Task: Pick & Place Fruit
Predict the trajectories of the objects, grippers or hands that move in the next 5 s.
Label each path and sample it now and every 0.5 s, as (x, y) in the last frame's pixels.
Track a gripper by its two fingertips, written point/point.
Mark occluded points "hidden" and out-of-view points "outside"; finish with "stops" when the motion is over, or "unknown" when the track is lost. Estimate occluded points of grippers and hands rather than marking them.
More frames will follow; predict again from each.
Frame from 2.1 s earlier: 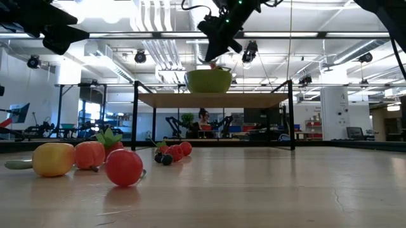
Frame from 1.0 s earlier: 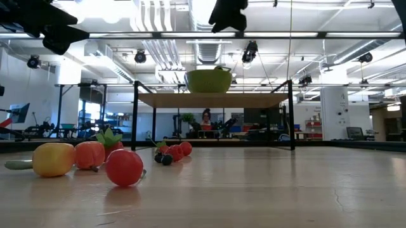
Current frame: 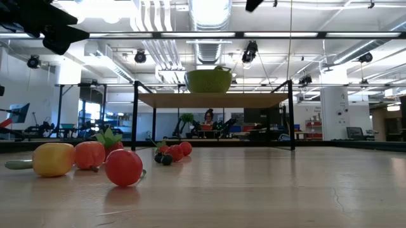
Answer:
robot's left gripper: (88, 38)/(76, 25) (88, 38)/(76, 25) (88, 37)/(76, 23) (89, 35)/(78, 19) (93, 23)/(83, 7) (95, 24)/(84, 5) (116, 51)/(108, 38) (120, 61)/(111, 51) (112, 64)/(95, 52) (112, 86)/(94, 77) (108, 107)/(86, 103)
robot's right gripper: outside/(248, 11) (260, 2)/(255, 9) outside/(297, 4) outside outside outside outside outside outside outside outside

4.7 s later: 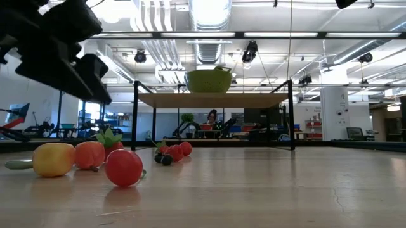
strawberry with green leaves: (111, 146) (111, 146) (112, 147) (113, 147) (114, 147) (125, 149) stops
robot's left gripper: (108, 99)/(89, 94) (109, 110)/(87, 106) (112, 116)/(89, 113) (115, 128)/(92, 129) (117, 144)/(97, 148) (114, 138)/(108, 138) (111, 137)/(106, 137) (134, 109)/(121, 108) (132, 120)/(120, 120) (133, 122)/(122, 123) (130, 125)/(119, 126)

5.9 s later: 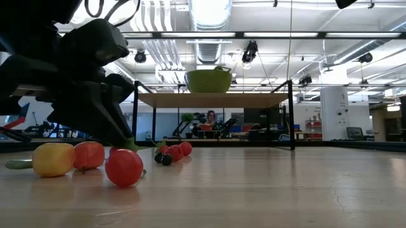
strawberry with green leaves: (123, 150) (130, 126) (173, 51) (200, 34) (199, 44) (198, 55) (198, 63) (196, 68) (197, 71) stops
robot's left gripper: (131, 143)/(125, 145) (134, 118)/(134, 118) (183, 24)/(183, 24) (205, 16)/(205, 16) (197, 28)/(197, 28) (199, 44)/(199, 44) (198, 57)/(198, 57) (195, 57)/(201, 56) (195, 44)/(201, 42) (194, 54)/(197, 53) (175, 74)/(176, 75)

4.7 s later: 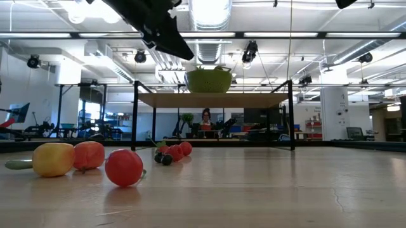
small red berry with long stem: (163, 150) (163, 150) (163, 150) (163, 150) (163, 150) (163, 150) (163, 150) (163, 150) (163, 150) (168, 150) (188, 120)
robot's left gripper: (192, 55)/(195, 53) (173, 75)/(175, 75) (154, 106)/(153, 105) (151, 111)/(149, 110) (152, 113)/(149, 111) (148, 118)/(145, 117) (150, 122)/(146, 122) (157, 137)/(154, 139) (158, 137)/(156, 140) (157, 139)/(157, 139) (172, 113)/(172, 113)

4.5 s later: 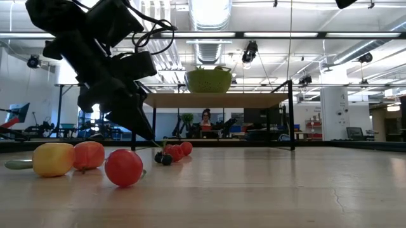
small red berry with long stem: (168, 150) (188, 120) (218, 73) (226, 46) (215, 51) hidden hidden hidden hidden hidden hidden
robot's left gripper: (157, 139)/(157, 139) (172, 113)/(172, 113) (203, 62)/(203, 62) (214, 30)/(214, 30) (202, 42)/(202, 42) (194, 53)/(194, 53) (191, 58)/(192, 58) (190, 52)/(197, 53) (200, 52)/(202, 52) (184, 86)/(185, 87) (187, 96)/(189, 94)

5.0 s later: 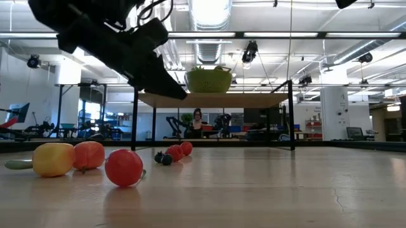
round red cherry: (185, 149) (185, 149) (185, 149) (187, 149) (187, 149) (193, 134) (207, 99) (226, 55) (231, 38) (225, 39) (220, 41)
robot's left gripper: (187, 96)/(189, 94) (193, 113)/(196, 113) (192, 141)/(196, 145) (195, 152)/(200, 158) (195, 154)/(198, 158) (195, 155)/(198, 158) (214, 108)/(217, 106) (233, 52)/(237, 48) (238, 28)/(243, 24) (229, 34)/(233, 32) (219, 41)/(223, 39)

